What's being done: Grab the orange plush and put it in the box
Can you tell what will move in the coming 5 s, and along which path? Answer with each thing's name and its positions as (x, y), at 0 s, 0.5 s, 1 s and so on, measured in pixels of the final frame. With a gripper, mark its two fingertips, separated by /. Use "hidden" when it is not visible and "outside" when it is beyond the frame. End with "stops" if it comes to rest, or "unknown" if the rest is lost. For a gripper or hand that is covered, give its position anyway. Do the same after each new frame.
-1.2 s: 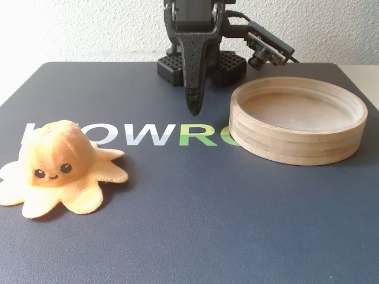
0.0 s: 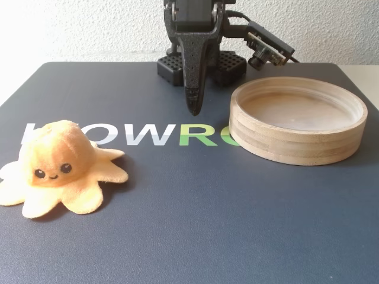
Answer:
orange octopus plush: (60, 168) (60, 168) (60, 168) (60, 168) (60, 168) (60, 168) (37, 175) (117, 134) (183, 106) (249, 79) (304, 67)
black robot gripper: (194, 116)/(195, 112) (194, 116)/(195, 112) (194, 116)/(195, 112) (176, 118)/(185, 114) (88, 126)/(133, 122) (0, 134)/(82, 130) (0, 166)/(63, 156) (113, 121)/(123, 114) (181, 98)/(186, 92) (250, 76)/(249, 71) (308, 52)/(300, 54)

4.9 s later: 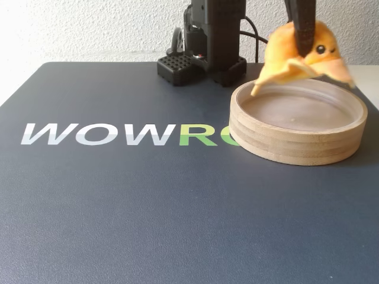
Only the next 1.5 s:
orange octopus plush: (302, 57) (310, 107) stops
black robot gripper: (304, 57)/(299, 54) (323, 31)/(303, 54) (191, 23)/(217, 52) (186, 59)/(187, 64)

